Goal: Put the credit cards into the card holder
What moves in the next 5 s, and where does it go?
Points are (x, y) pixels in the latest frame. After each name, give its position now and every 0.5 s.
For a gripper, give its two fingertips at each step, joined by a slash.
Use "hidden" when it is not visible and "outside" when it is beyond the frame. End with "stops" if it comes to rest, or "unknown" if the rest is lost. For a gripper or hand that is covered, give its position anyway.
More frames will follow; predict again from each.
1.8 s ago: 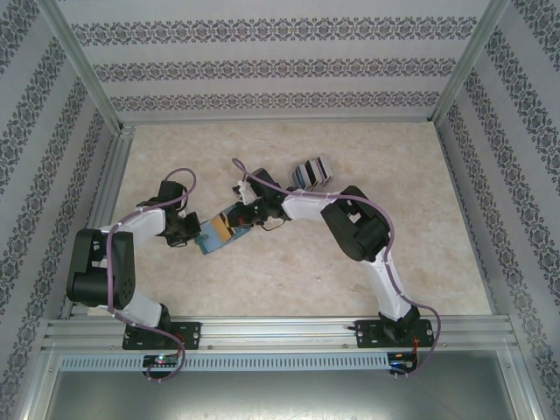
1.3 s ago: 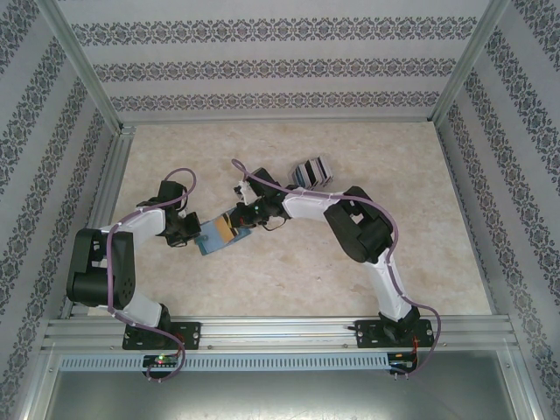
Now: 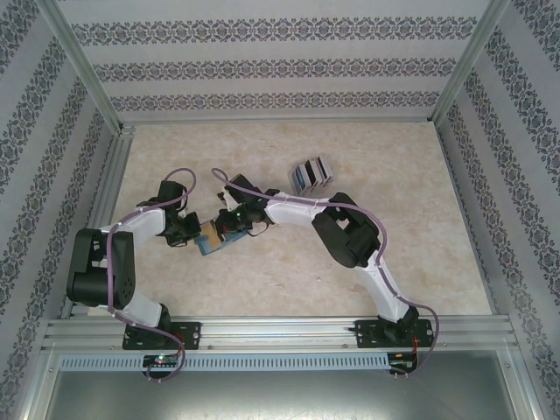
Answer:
orange card with black stripe: (213, 233) (215, 233) (217, 234) (218, 230) (223, 229) (228, 228) stops
robot's left gripper: (195, 236)/(196, 235) (195, 235)/(196, 235) (194, 223)/(198, 221) (196, 229)/(198, 229) (212, 249)/(214, 248) (231, 235)/(235, 234) (235, 214)/(244, 211) stops
robot's right gripper: (218, 232)/(219, 232) (219, 234)/(227, 233) (239, 240)/(242, 239) (242, 233)/(245, 232) (237, 198)/(240, 199) (267, 183)/(273, 184) (320, 162)/(334, 165) (317, 171)/(330, 174) (314, 169)/(327, 172) stops

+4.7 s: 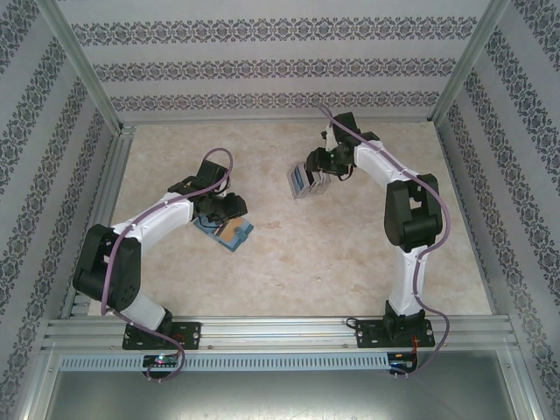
blue credit card: hidden hidden hidden hidden (322, 166) (327, 161) (316, 168) (285, 191) (259, 209) (235, 227) (235, 228)
robot's left gripper: (236, 215)/(244, 212) (236, 216)/(244, 213) (236, 216)/(244, 213) (236, 216)/(244, 213) (236, 216)/(244, 213) (227, 214)/(236, 210) (192, 211)/(200, 207) (196, 223)/(204, 219) (202, 241)/(209, 237) stops
robot's right gripper: (310, 168)/(324, 170) (310, 168)/(324, 171) (312, 168)/(324, 170) (316, 167)/(323, 168) (321, 167)/(323, 167) (330, 159)/(331, 159) (322, 164)/(323, 164) (287, 193)/(287, 193) (255, 214)/(256, 214) (240, 224)/(241, 224) (242, 227)/(242, 227)

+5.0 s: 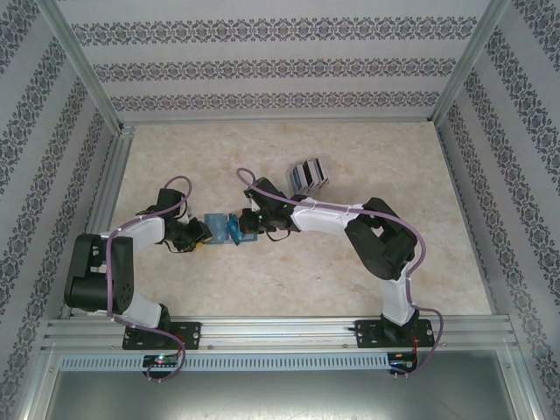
blue credit card: (235, 228) (236, 226) (233, 223) (232, 222) (232, 225) (231, 225) (229, 225) (224, 226) stops
robot's left gripper: (205, 242)/(211, 238) (205, 242)/(211, 238) (205, 242)/(211, 238) (205, 242)/(211, 238) (205, 242)/(210, 239) (205, 242)/(210, 239) (205, 242)/(210, 239) (205, 242)/(209, 239) (205, 242)/(209, 239) (205, 233)/(209, 230) (208, 227)/(211, 225)
robot's right gripper: (242, 227)/(243, 227) (245, 224)/(246, 224) (241, 221)/(242, 221) (239, 221)/(240, 222) (240, 226)/(241, 226) (238, 225)/(239, 225) (236, 224)/(237, 224) (229, 227)/(230, 227) (225, 228)/(228, 228) (228, 226)/(236, 225) (233, 221)/(234, 221)

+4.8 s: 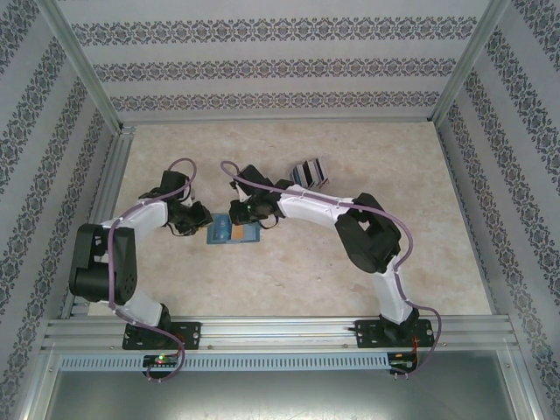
robot's left gripper: (206, 225)/(211, 222) (211, 225)/(211, 224) (211, 225)/(212, 224) (213, 215)/(213, 215) (223, 225)/(224, 225) (224, 224)/(224, 224) (224, 224)/(224, 224) (224, 224)/(224, 224) (223, 224)/(224, 224) (220, 225)/(221, 224) (219, 225)/(220, 225)
robot's right gripper: (234, 219)/(236, 219) (232, 225)/(233, 224) (228, 223)/(229, 223) (228, 219)/(235, 218) (257, 215)/(269, 213) (235, 225)/(245, 223) (244, 226)/(254, 225) (242, 226)/(251, 225) (244, 225)/(244, 225) (251, 225)/(251, 225) (254, 224)/(255, 224)

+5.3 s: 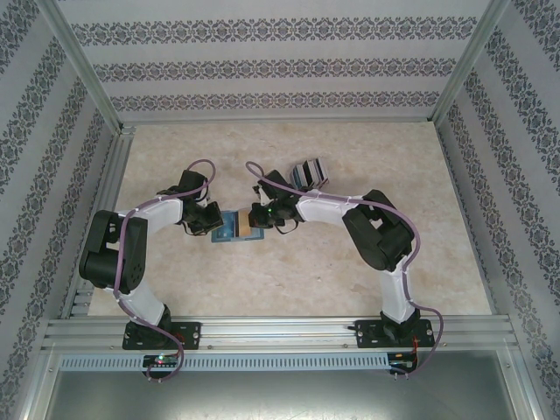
orange card with black stripe: (242, 223) (239, 220) hidden hidden hidden (224, 226) stops
robot's left gripper: (219, 225)/(220, 225) (218, 225)/(219, 225) (218, 225)/(219, 224) (214, 222)/(215, 222) (200, 218)/(201, 217) (203, 218)/(204, 217) (224, 207)/(229, 204) (262, 191)/(270, 187) (286, 185)/(295, 181) (290, 191)/(299, 187) (290, 192)/(299, 188)
robot's right gripper: (252, 223)/(252, 223) (238, 219)/(239, 219) (229, 221)/(235, 221) (223, 225)/(234, 225) (217, 231)/(233, 230) (245, 205)/(262, 204) (307, 178)/(324, 182) (317, 163)/(333, 168) (312, 164)/(327, 169) (307, 166)/(321, 170) (307, 166)/(321, 170)

